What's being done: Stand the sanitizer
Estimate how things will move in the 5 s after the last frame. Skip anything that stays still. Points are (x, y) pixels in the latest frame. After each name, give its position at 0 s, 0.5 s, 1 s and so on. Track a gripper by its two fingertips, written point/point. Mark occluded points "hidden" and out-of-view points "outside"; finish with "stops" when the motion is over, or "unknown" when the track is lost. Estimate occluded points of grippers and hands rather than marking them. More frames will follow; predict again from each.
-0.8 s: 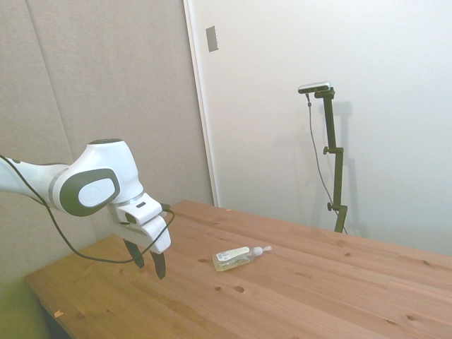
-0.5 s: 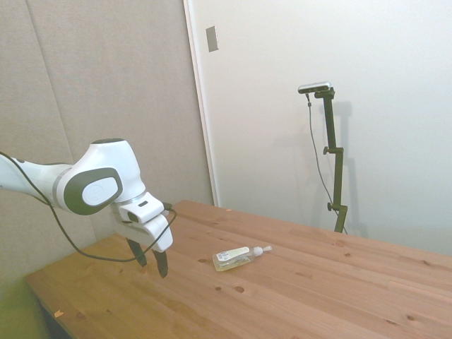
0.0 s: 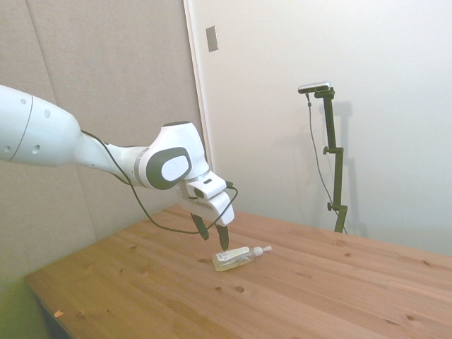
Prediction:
clear sanitizer pump bottle: (238, 258) (238, 258) (238, 258) (238, 258) (238, 258) (238, 259) (242, 257) (249, 244) (254, 233) (251, 231) (248, 230)
gripper: (216, 244)/(199, 235) (248, 241)/(232, 232) (268, 251)/(254, 241) (272, 257)/(258, 247) (273, 257)/(259, 247) (269, 255)/(263, 249) (267, 251)/(266, 250) (269, 219)/(269, 219) (264, 202)/(263, 202) (252, 202)/(252, 202) (249, 203)/(249, 202)

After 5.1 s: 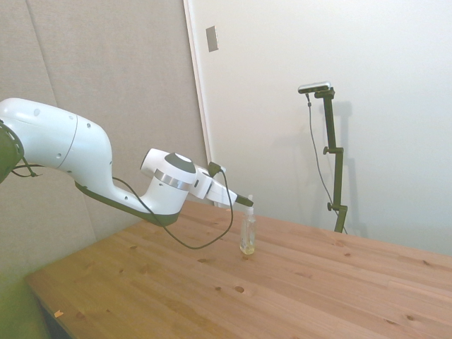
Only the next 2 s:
gripper: (249, 203)/(249, 203) (249, 205)/(246, 202) (248, 212)/(241, 206) (246, 214)/(237, 206) (219, 230)/(208, 223)

